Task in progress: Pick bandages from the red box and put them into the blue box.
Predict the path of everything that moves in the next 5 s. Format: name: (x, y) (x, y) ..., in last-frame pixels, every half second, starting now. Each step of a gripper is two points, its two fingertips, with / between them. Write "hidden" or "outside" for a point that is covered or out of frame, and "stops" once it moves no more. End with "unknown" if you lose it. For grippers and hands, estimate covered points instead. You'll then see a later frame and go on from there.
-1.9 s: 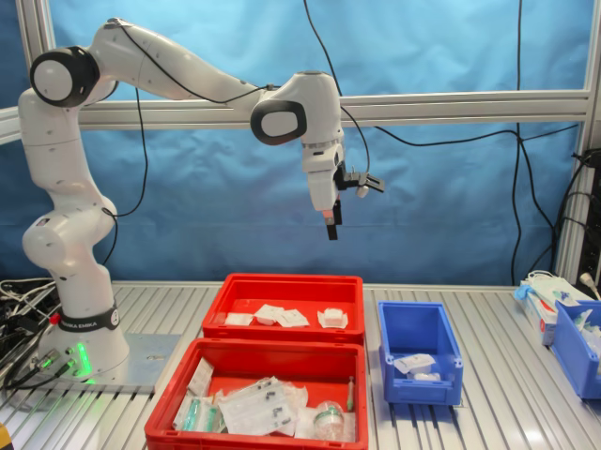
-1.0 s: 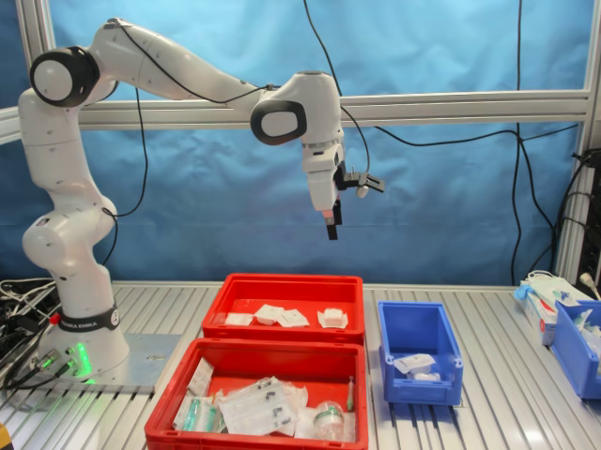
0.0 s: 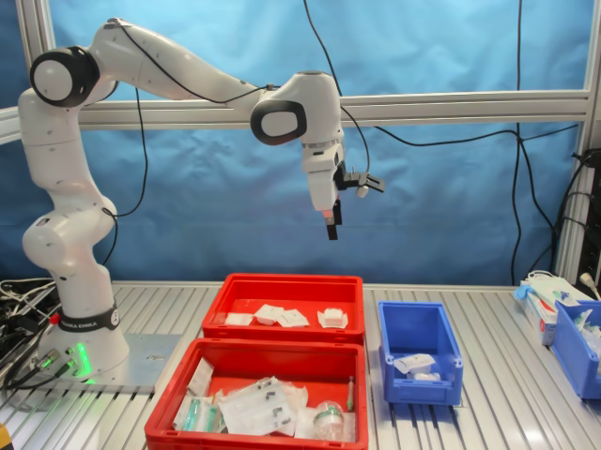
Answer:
gripper: (333, 233)/(338, 220) (333, 233)/(338, 220) (333, 233)/(338, 220) (333, 233)/(338, 220) (333, 228)/(335, 216) (331, 246)/(331, 233) (337, 275)/(335, 260) (339, 298)/(336, 282) (340, 310)/(337, 294) (337, 318)/(334, 301) (339, 316)/(335, 300)

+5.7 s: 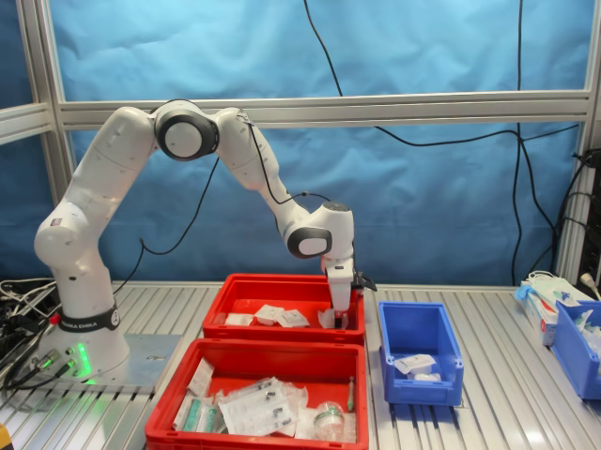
white packaged bandage: (332, 319) (332, 318) (331, 314) (332, 312) (351, 281) (370, 249) (399, 239) (427, 248) (430, 284) (424, 306) (424, 313)
gripper: (338, 324)/(334, 307) (338, 322)/(334, 305) (338, 317)/(335, 308) (338, 312)/(338, 310) (337, 308)/(337, 305) (364, 254)/(363, 252) (409, 219)/(409, 217) (431, 233)/(431, 231) (430, 283)/(430, 281) (426, 300)/(426, 298) (433, 292)/(433, 290)

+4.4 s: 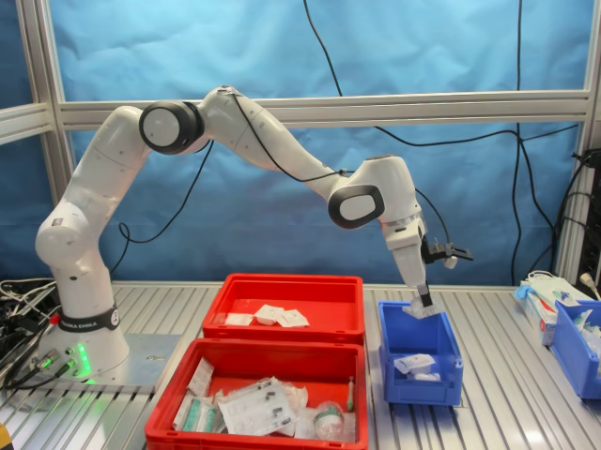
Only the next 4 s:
white packaged bandage: (424, 307) (427, 300) (412, 364) stops
gripper: (426, 301)/(426, 299) (431, 294)/(431, 292) (435, 290)/(435, 285) (433, 294)/(432, 284) (420, 279)/(420, 267) (401, 248)/(402, 235) (373, 233)/(376, 219) (338, 226)/(343, 213) (327, 225)/(332, 212)

